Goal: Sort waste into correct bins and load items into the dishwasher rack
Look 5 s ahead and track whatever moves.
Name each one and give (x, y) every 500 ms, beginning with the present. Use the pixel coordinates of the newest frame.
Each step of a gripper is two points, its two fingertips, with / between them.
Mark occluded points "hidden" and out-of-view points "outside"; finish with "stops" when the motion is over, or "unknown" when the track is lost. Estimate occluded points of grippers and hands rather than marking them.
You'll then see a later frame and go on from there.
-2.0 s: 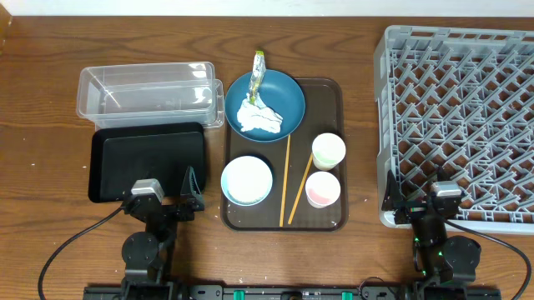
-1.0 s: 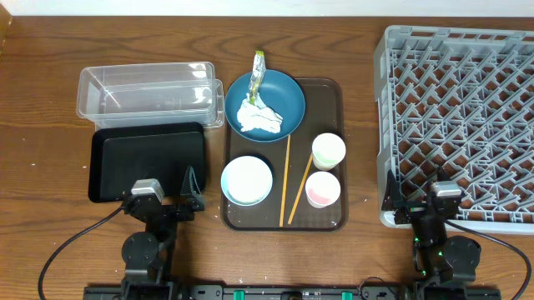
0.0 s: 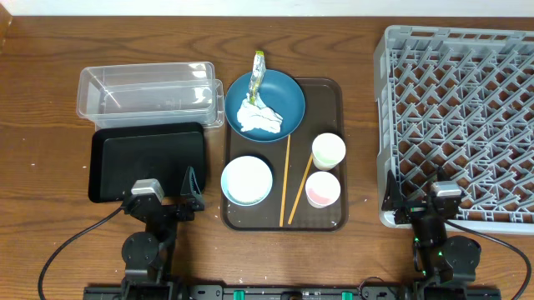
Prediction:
robot's left gripper: (149, 173)/(189, 169) (149, 173)/(189, 169) (149, 173)/(189, 169) (148, 178)/(189, 171) (144, 189)/(187, 181) (144, 205)/(188, 197) (144, 205)/(188, 195) (145, 198)/(188, 189) (177, 155)/(218, 154) (226, 94)/(263, 99) (242, 85)/(272, 90)
robot's right gripper: (390, 171)/(435, 168) (390, 171)/(435, 168) (390, 171)/(435, 168) (392, 177)/(438, 174) (390, 172)/(435, 173) (386, 175)/(429, 176) (386, 176)/(429, 177) (385, 177)/(429, 178) stops

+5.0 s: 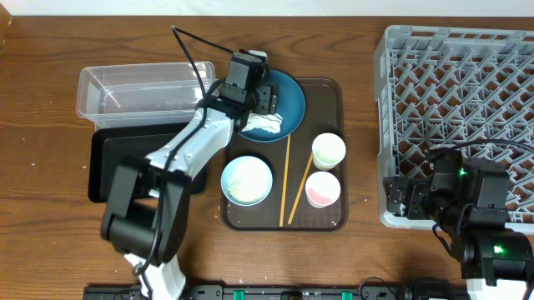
yellow-green foil wrapper: hidden (257, 77) (215, 65) (173, 52) (180, 104) hidden hidden (180, 104) hidden (180, 104) (180, 104)
crumpled white napkin: (259, 115) (259, 115) (259, 116) (260, 117) (260, 117) (260, 117) (263, 120) (264, 123) (225, 73) (186, 100) (182, 97)
robot's left gripper: (242, 85)/(272, 90) (253, 89)/(264, 91) (251, 75)/(252, 75) (184, 73)/(185, 73) (173, 85)/(191, 83) (217, 94)/(237, 92) (252, 119)/(272, 120) (260, 123)/(261, 123) (214, 76)/(215, 76) (165, 93)/(182, 88) (174, 101)/(193, 97)

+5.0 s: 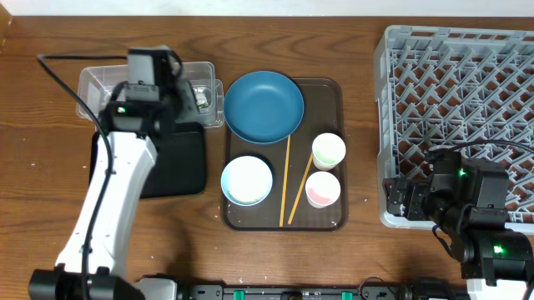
light blue bowl: (247, 180) (247, 180) (248, 181) (238, 176) (221, 166) (201, 155) (181, 144) (172, 140) (170, 141) stops
white rice: (247, 180) (247, 180) (248, 181) (238, 176) (221, 169) (199, 170) (176, 170) (169, 171) stops
robot's left gripper: (174, 101)/(193, 97) (242, 164)/(260, 167) (266, 188)/(280, 191) (266, 190)/(267, 190) (232, 158)/(233, 158) (191, 144)/(192, 143) (172, 133)/(172, 132) (160, 130)/(160, 129) stops

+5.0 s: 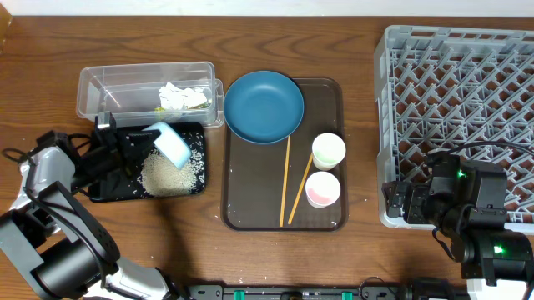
light blue bowl: (169, 144) (206, 154) (238, 170) (253, 180) (255, 175) stops
pale pink cup: (322, 189) (322, 189) (322, 189) (322, 189) (322, 189) (319, 197) (311, 182) (314, 155) (339, 168) (343, 173) (353, 170)
robot's left gripper: (160, 134)/(159, 133) (213, 149)/(213, 148) (265, 177)/(266, 177) (256, 176)/(275, 181) (290, 172)/(307, 181) (302, 195)/(314, 201) (300, 187)/(301, 188) (301, 141)/(301, 141) (329, 166)/(329, 166) (336, 173)/(336, 173) (329, 172)/(337, 173)
robot's right gripper: (384, 186)/(427, 189) (384, 186)/(427, 189) (384, 187)/(427, 189) (384, 187)/(426, 189) (384, 187)/(426, 189) (384, 187)/(426, 189) (384, 188)/(426, 190) (356, 180)/(388, 168) (344, 195)/(364, 167) (346, 196)/(355, 172) (347, 195)/(355, 175)

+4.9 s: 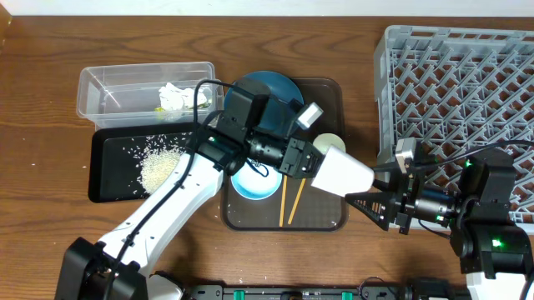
pale pink cup: (342, 173) (395, 158) (448, 143) hidden (532, 175) (527, 180) (525, 182) hidden hidden hidden hidden
pale green cup: (328, 151) (328, 151) (328, 151) (328, 151) (328, 151) (328, 151) (328, 151) (328, 151) (328, 143) (329, 130) (334, 122)
robot's left gripper: (334, 171)/(337, 172) (270, 171)/(290, 170) (203, 162)/(231, 159) (201, 162)/(229, 159) (201, 162)/(229, 159) (200, 162)/(230, 159) (230, 140)/(258, 142) (283, 135)/(308, 141) (306, 148)/(315, 151) (308, 155)/(308, 155) (320, 123)/(321, 122)
robot's right gripper: (346, 195)/(354, 175) (365, 183)/(384, 177) (436, 149)/(465, 156) (524, 148)/outside outside (532, 150)/outside (464, 146)/(491, 170) (404, 175)/(439, 184) (395, 193)/(430, 200) (390, 181)/(433, 189) (349, 158)/(373, 143)

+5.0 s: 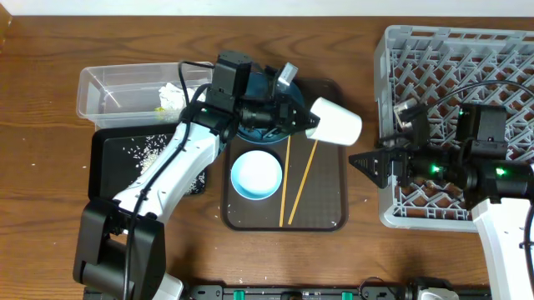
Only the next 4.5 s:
pale green cup: (334, 122) (339, 129) (340, 133) (354, 139) (407, 135) (487, 133) (506, 147) (504, 154) stops
robot's left gripper: (320, 123)/(321, 122) (328, 133)/(328, 132) (330, 136)/(330, 136) (319, 145)/(327, 138) (246, 168)/(264, 166) (210, 166)/(232, 166) (209, 165)/(230, 165) (207, 165)/(232, 165) (207, 163)/(232, 163) (169, 174)/(196, 169)
robot's right gripper: (349, 158)/(373, 143) (344, 156)/(358, 135) (342, 154)/(351, 138) (348, 157)/(362, 148) (415, 139)/(442, 142) (488, 129)/(515, 142) (502, 144)/(526, 159) (484, 131)/(523, 159) (430, 112)/(474, 128) (315, 136)/(350, 131)

